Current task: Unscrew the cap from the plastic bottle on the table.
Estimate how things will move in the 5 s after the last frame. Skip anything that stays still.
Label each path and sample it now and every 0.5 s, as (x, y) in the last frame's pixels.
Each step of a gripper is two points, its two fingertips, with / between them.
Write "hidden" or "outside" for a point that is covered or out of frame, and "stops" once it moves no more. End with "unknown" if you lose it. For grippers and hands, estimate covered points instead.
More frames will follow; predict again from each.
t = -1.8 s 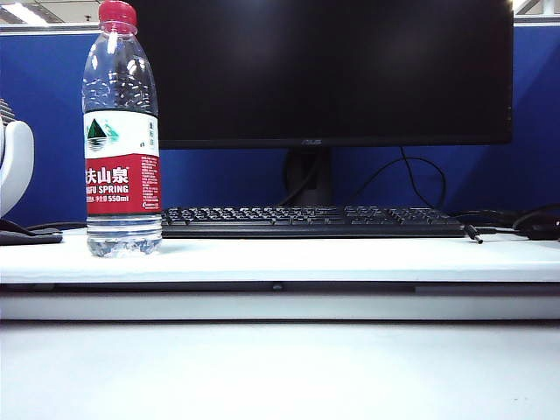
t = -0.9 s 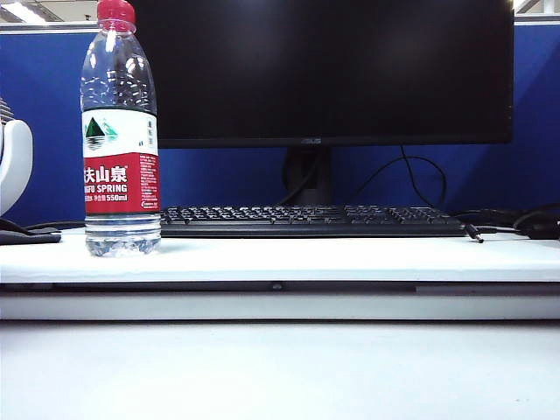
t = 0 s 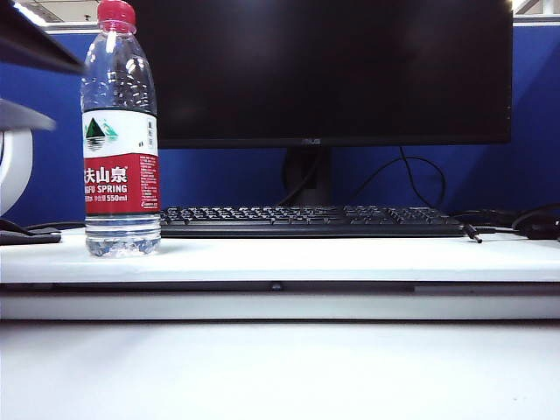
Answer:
clear plastic water bottle with red and white label: (121, 140) (149, 141) (160, 142) (162, 142) (161, 142) (162, 140) (162, 140) (171, 139) (178, 138) stops
red bottle cap: (116, 12) (144, 16) (154, 17) (157, 18) (156, 18) (161, 14) (161, 14) (170, 11) (175, 9) (181, 11) (185, 11)
left gripper: (88, 71)/(55, 125) (154, 140)/(121, 161) (188, 161)/(156, 178) (201, 152)/(168, 175) (198, 144)/(172, 158) (198, 145)/(176, 155) (198, 145)/(176, 155) (207, 144)/(185, 153) (215, 143)/(192, 153) stops
right gripper: outside outside outside outside outside (223, 0)/(261, 19) outside (128, 3)/(196, 20) (150, 15)/(189, 22) (158, 19)/(192, 26) (161, 16)/(190, 27)

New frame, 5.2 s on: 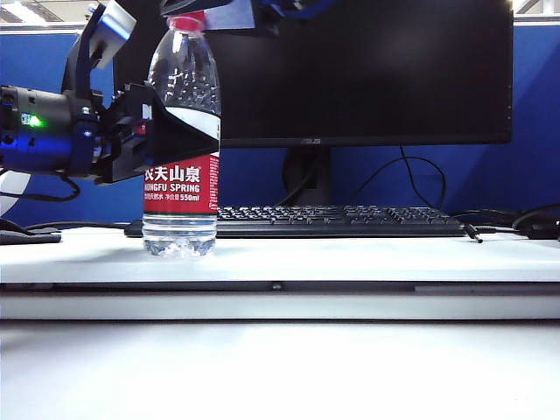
clear plastic water bottle with red and white label: (183, 138) (185, 138) (170, 137) (171, 138) (173, 138) (174, 138) (174, 138) (174, 138) (172, 138) (167, 138) (172, 137)
red bottle cap: (186, 10) (205, 7) (147, 2) (159, 4) (164, 5) (168, 6) (169, 6) (169, 6) (165, 6) (156, 5) (169, 2)
left gripper: (220, 145)/(196, 155) (226, 144)/(202, 154) (216, 144)/(193, 154) (220, 145)/(195, 156) (221, 147)/(196, 157) (222, 148)/(196, 157) (222, 148)/(197, 157) (222, 148)/(197, 157) (222, 150)/(196, 159) (221, 155)/(195, 163) (225, 158)/(200, 165)
right gripper: (162, 13)/(187, 26) (185, 9)/(208, 29) (175, 57)/(198, 94) outside outside outside (146, 0)/(198, 13) (147, 3)/(188, 15) (146, 4)/(176, 15) (138, 1)/(163, 13) (152, 0)/(174, 8)

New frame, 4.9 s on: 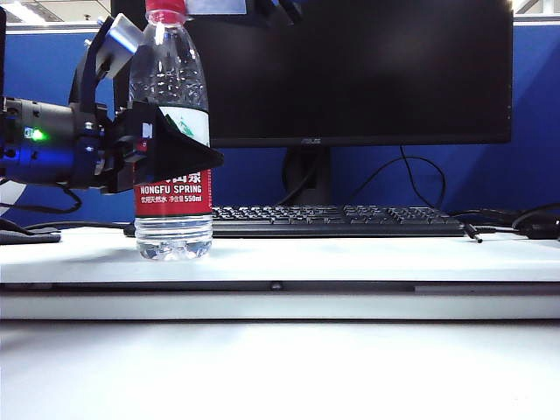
clear plastic water bottle with red and white label: (171, 137) (178, 136) (182, 135) (180, 134) (172, 135) stops
red bottle cap: (165, 2) (184, 0) (199, 0) (195, 0) (175, 0) (173, 1) stops
right gripper: (149, 0)/(171, 9) (168, 0)/(188, 6) (184, 0)/(203, 4) (180, 0)/(200, 2) outside outside (145, 0)/(192, 6) (150, 0)/(194, 8) (153, 0)/(188, 11) (150, 1)/(184, 11) (152, 0)/(181, 11)

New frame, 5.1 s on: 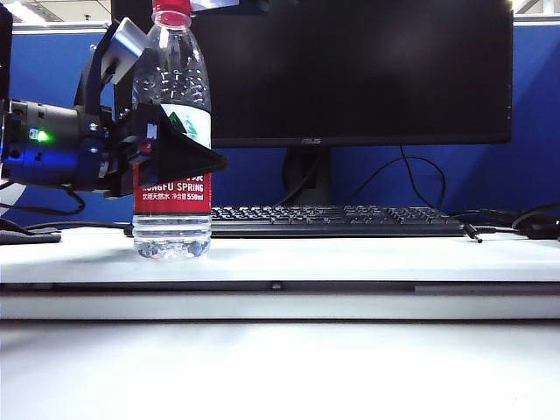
clear plastic water bottle with red and white label: (172, 137) (177, 136) (186, 136) (185, 135) (181, 135) (180, 136) (181, 137) (185, 138) stops
red bottle cap: (172, 3) (181, 0) (209, 0) (206, 0) (186, 1) (185, 4) (183, 6) (186, 9) stops
left gripper: (228, 163)/(202, 170) (232, 163)/(206, 170) (236, 161)/(210, 168) (237, 162)/(210, 169) (237, 163)/(210, 170) (234, 164)/(208, 171) (234, 164)/(208, 171) (240, 167)/(214, 174) (243, 171)/(217, 177) stops
right gripper: (152, 0)/(180, 10) (165, 0)/(186, 7) (192, 0)/(212, 6) (191, 0)/(211, 5) (180, 0)/(204, 3) (202, 0)/(232, 7) outside (161, 0)/(211, 10) (162, 1)/(204, 14) (169, 8)/(197, 20) (162, 1)/(201, 16)

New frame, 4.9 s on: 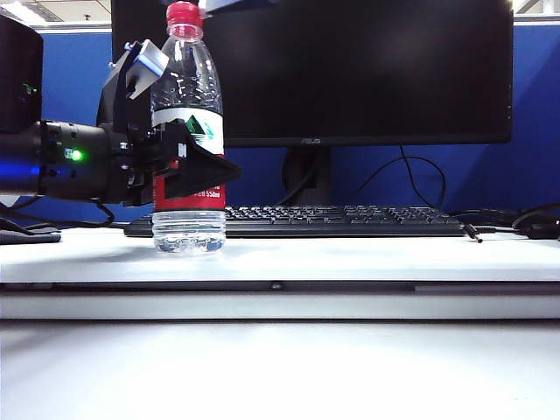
clear plastic water bottle with red and white label: (186, 139) (193, 138) (193, 138) (194, 138) (197, 137) (201, 136) (200, 137) (195, 139) stops
red bottle cap: (185, 14) (191, 10) (192, 10) (193, 9) (200, 6) (208, 2) (208, 4) (202, 10) (198, 11) stops
left gripper: (242, 171)/(215, 178) (247, 172)/(221, 178) (248, 172)/(221, 178) (248, 173)/(222, 179) (251, 175)/(225, 180) (256, 176)/(229, 181) (254, 177)/(227, 182) (249, 178)/(223, 183) stops
right gripper: (161, 0)/(200, 15) (168, 4)/(206, 19) (169, 18)/(204, 26) (170, 15)/(201, 26) (178, 6)/(203, 22) (190, 2)/(212, 17) (191, 0)/(218, 20) (187, 0)/(221, 29) (174, 0)/(212, 19) (174, 2)/(210, 18) (174, 8)/(205, 20)

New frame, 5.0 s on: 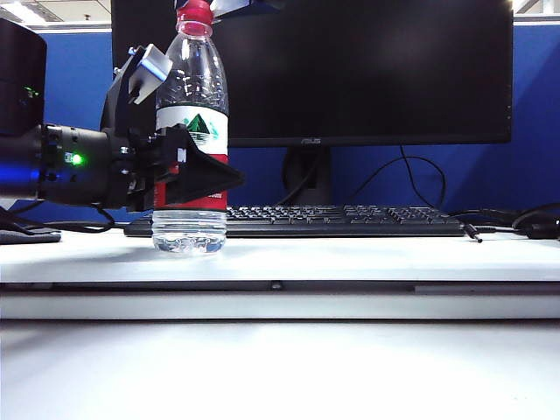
red bottle cap: (194, 11) (186, 10) (191, 3) (191, 1) (190, 4) (191, 6) (192, 7) (192, 7) (194, 6) (202, 0) hidden
right gripper: (175, 8)/(207, 20) (168, 4)/(194, 16) (175, 1)/(197, 8) (175, 0)/(196, 6) (173, 0)/(196, 12) (173, 0)/(199, 13) (169, 0)/(202, 16) (165, 0)/(200, 16) (169, 1)/(200, 15) (185, 0)/(207, 7) (186, 0)/(208, 0)

